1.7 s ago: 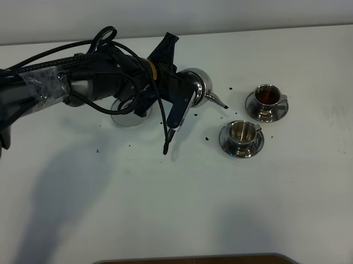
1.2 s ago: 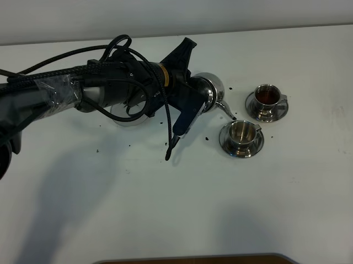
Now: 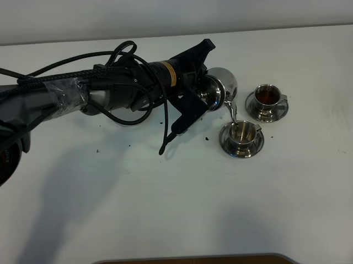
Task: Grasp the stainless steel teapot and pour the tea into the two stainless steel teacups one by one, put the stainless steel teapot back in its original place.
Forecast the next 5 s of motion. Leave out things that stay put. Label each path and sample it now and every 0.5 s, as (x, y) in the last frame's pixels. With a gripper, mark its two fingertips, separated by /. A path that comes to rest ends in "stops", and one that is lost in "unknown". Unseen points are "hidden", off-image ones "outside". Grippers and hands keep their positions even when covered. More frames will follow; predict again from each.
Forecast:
stainless steel teapot: (217, 89) (222, 87) (227, 85) (228, 85) (230, 84) (231, 83) (232, 82) (233, 81) (234, 80) (235, 79) (236, 78)
black robot gripper: (205, 68)/(201, 73) (211, 65)/(207, 70) (218, 63)/(213, 67) (219, 62)/(215, 66) (220, 61)/(216, 65) (222, 60)/(218, 64) (223, 59)/(219, 63) (225, 58)/(220, 62) (226, 57)/(222, 61) (228, 56)/(223, 60) (229, 55)/(224, 59)

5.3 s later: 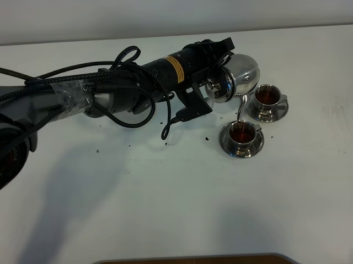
stainless steel teapot: (237, 78) (238, 77) (240, 76) (242, 73) (245, 74) (246, 74) (241, 78) (239, 70) (229, 61) (208, 58) (191, 77)
black robot gripper: (229, 55)/(225, 58) (231, 54)/(227, 57) (234, 53)/(229, 55) (237, 50)/(232, 53) (240, 51)/(235, 54) (242, 51)/(237, 54) (236, 55)/(231, 58) (226, 50)/(222, 54) (207, 48)/(205, 53) (182, 60)/(183, 66) (167, 92)/(171, 96)

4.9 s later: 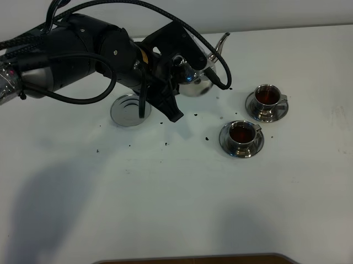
stainless steel teapot: (193, 73) (183, 97) (188, 112) (190, 124) (175, 119) (149, 103) (123, 87) (124, 88) (127, 91) (129, 94) (130, 97)
black robot gripper: (169, 86)/(173, 90) (157, 123)/(163, 127) (162, 137)/(167, 140) (163, 149)/(169, 151) (150, 144)/(155, 147) (128, 130)/(134, 132) (107, 115)/(113, 117) (108, 115)/(114, 118) (111, 117)/(117, 119) (113, 119)/(119, 121) (114, 121)/(119, 124)

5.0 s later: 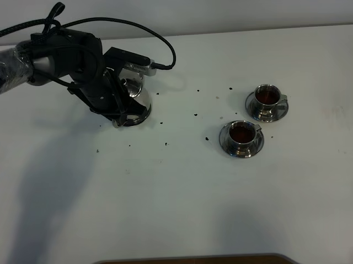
black robot gripper: (114, 122)/(119, 124) (113, 122)/(118, 124) (112, 122)/(118, 125) (102, 127)/(120, 133) (89, 132)/(109, 139) (67, 151)/(90, 159) (39, 191)/(63, 200) outside outside outside outside

